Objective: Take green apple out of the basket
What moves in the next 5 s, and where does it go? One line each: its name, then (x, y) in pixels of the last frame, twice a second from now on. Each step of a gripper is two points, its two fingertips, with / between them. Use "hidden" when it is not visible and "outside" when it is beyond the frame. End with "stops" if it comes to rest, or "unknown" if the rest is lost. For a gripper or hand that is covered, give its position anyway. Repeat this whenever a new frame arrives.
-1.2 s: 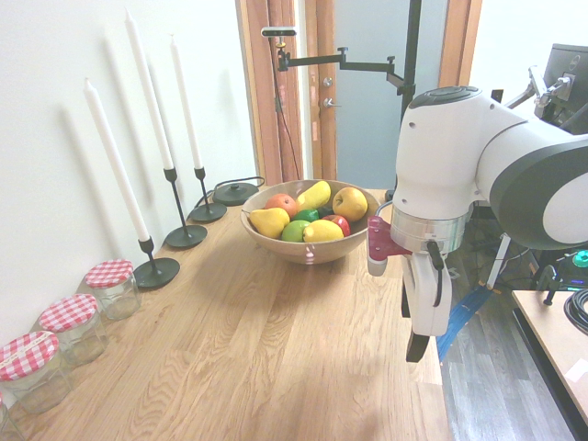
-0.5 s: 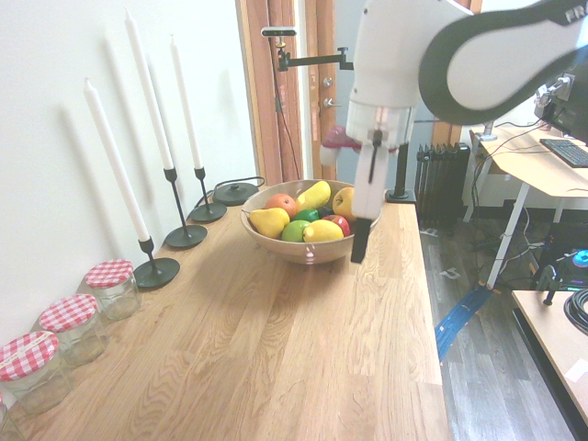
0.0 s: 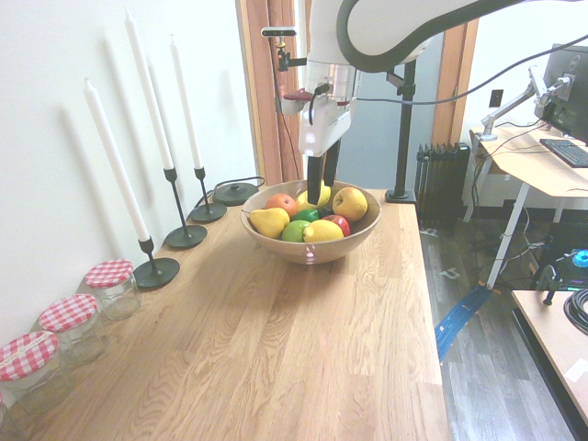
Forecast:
green apple: (297, 235) (297, 235) (297, 235) (299, 234) (299, 234) (295, 228) (276, 200) (273, 243) (275, 295) (281, 307) (286, 317)
yellow pear: (269, 222) (269, 222) (269, 223) (268, 223) (268, 223) (271, 224) (282, 228) stops
yellow lemon: (323, 233) (323, 233) (324, 234) (324, 234) (324, 234) (322, 235) (312, 239) stops
gripper: (327, 183)/(314, 199) (309, 187)/(295, 201) (302, 208)/(287, 223) (305, 226)/(291, 241) (304, 225)/(290, 240) (303, 225)/(291, 238) (283, 188)/(271, 198) (252, 220)/(238, 239) (277, 284)/(267, 310) (283, 303)/(274, 330) (285, 297)/(276, 323)

